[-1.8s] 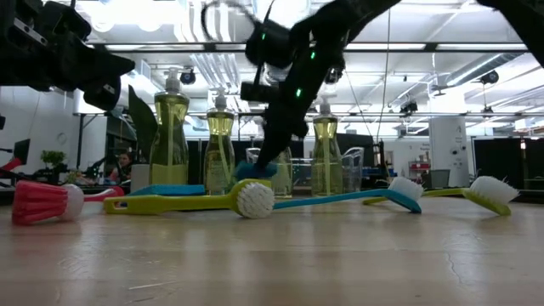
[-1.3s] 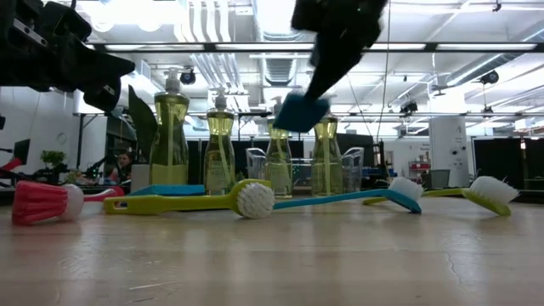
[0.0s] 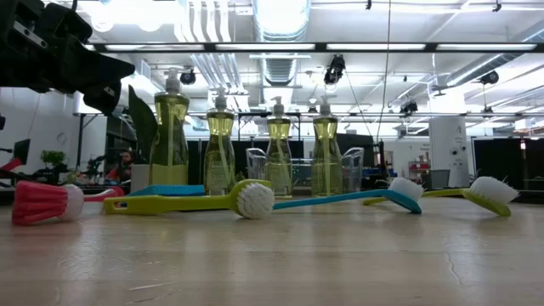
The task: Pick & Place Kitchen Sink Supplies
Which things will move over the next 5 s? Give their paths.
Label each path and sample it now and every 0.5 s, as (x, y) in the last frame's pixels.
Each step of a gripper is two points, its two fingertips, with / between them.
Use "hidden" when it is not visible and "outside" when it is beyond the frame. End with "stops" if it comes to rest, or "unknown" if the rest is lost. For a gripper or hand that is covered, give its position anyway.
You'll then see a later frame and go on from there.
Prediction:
robot's right gripper: outside outside outside outside outside outside outside (437, 48)/(434, 58) (377, 59)/(377, 59) (372, 57)/(372, 57) (404, 58)/(404, 58)

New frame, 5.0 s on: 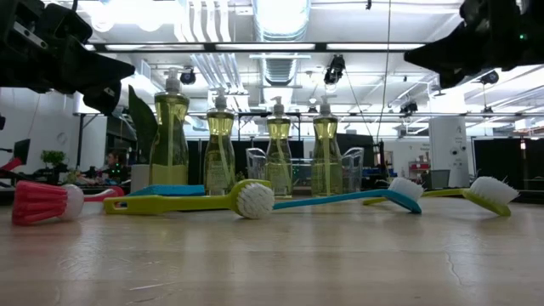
robot's left gripper: (129, 77)/(129, 77) (129, 77)/(129, 77) (129, 77)/(129, 77) (129, 77)/(129, 77) (129, 76)/(129, 76) (145, 46)/(145, 46) (149, 48)/(149, 45) (149, 73)/(154, 58) (155, 80)/(164, 71) (165, 89)/(178, 83) (169, 89)/(183, 82)
robot's right gripper: (404, 58)/(404, 58) (416, 67)/(416, 67) (415, 87)/(415, 87) stops

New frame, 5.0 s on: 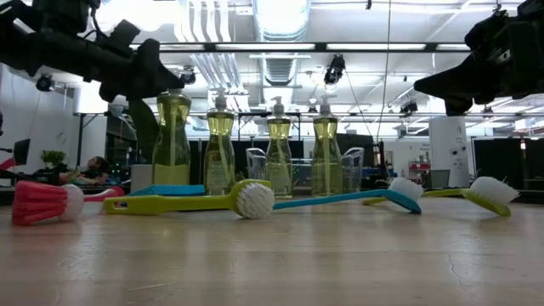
yellow soap pump bottle: (172, 140) (175, 140) (191, 131) (236, 101) (296, 86) (322, 92) (331, 114) (338, 138) (341, 144) stops
robot's left gripper: (169, 89)/(183, 82) (178, 89)/(186, 86) (194, 73)/(199, 70) (240, 49)/(246, 44) (299, 34)/(305, 30) (326, 48)/(334, 45) (323, 74)/(329, 71) (335, 100)/(342, 97) (338, 102)/(347, 99) (335, 83)/(346, 79) (290, 44)/(299, 42)

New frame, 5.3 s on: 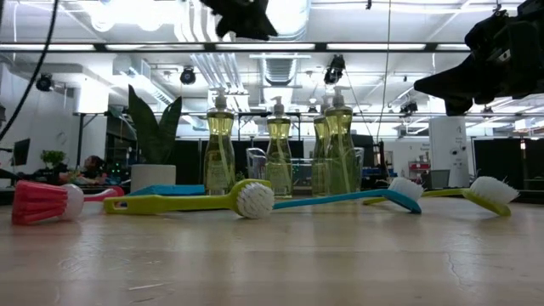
yellow soap pump bottle: (219, 148) (219, 148) (219, 148) (219, 148) (219, 148) (220, 148) (223, 148) (225, 148) (232, 125) (240, 97) (247, 69)
robot's left gripper: (264, 40)/(273, 37) (224, 44)/(231, 39) (208, 74)/(215, 70) (208, 89)/(215, 86) (212, 101)/(221, 99) (224, 101)/(233, 99) (227, 103)/(237, 102) (230, 104)/(236, 103) (232, 90)/(237, 89) (220, 50)/(225, 47) (231, 19)/(234, 14)

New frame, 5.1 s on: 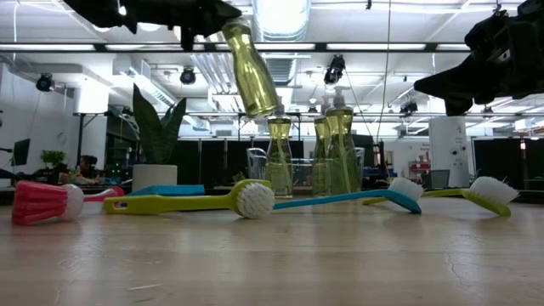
yellow soap pump bottle: (249, 64) (268, 96) (275, 116) (277, 137) (280, 143) stops
robot's left gripper: (237, 19)/(241, 13) (264, 51)/(269, 47) (274, 68)/(281, 66) (280, 90)/(287, 88) (284, 99)/(290, 98) (284, 100)/(291, 99) (282, 92)/(292, 90) (276, 74)/(288, 70) (279, 86)/(291, 82) (279, 106)/(292, 104) (275, 108)/(287, 108)

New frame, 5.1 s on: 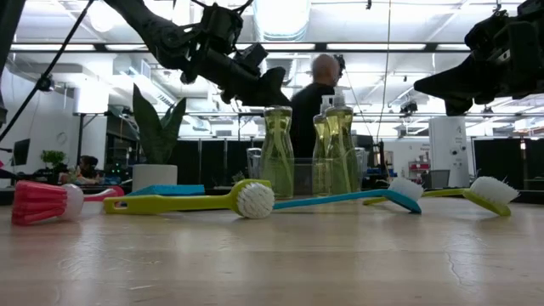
robot's left gripper: (275, 108)/(287, 108) (276, 109)/(288, 108) (276, 108)/(288, 107) (271, 104)/(288, 102) (272, 102)/(288, 100) (269, 105)/(283, 103) (256, 92)/(270, 90) (247, 117)/(253, 114) (230, 131)/(228, 119) (190, 163)/(196, 163) (183, 176)/(191, 177)

